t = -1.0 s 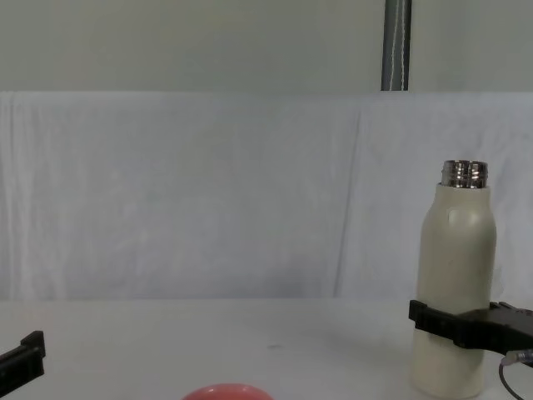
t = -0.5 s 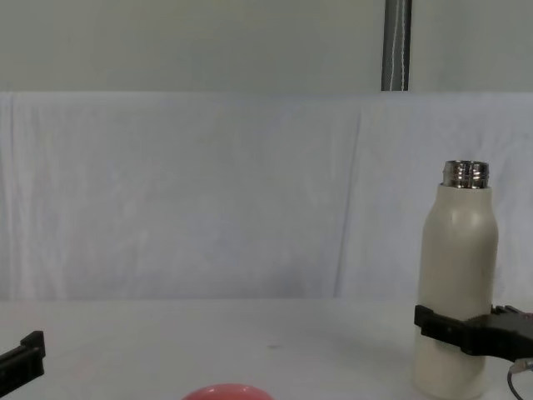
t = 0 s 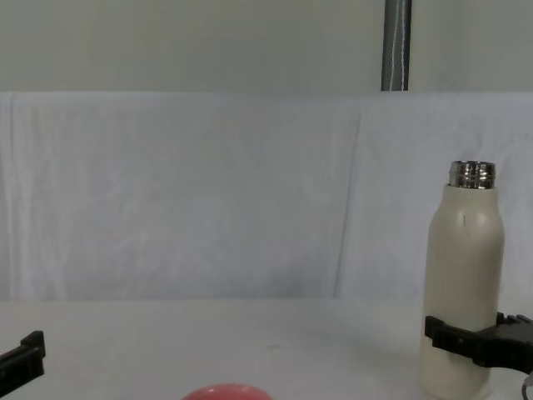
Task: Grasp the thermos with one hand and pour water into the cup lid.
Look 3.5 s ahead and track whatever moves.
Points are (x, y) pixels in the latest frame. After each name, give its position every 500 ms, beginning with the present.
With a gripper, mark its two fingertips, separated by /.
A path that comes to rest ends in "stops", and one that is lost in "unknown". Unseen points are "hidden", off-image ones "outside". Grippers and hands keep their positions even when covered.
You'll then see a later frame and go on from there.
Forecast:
right gripper: (429, 326)/(487, 317) (441, 333)/(501, 323) (478, 330)/(531, 322) (497, 334)/(531, 324) (479, 349)/(531, 337) (461, 358)/(525, 344) stops

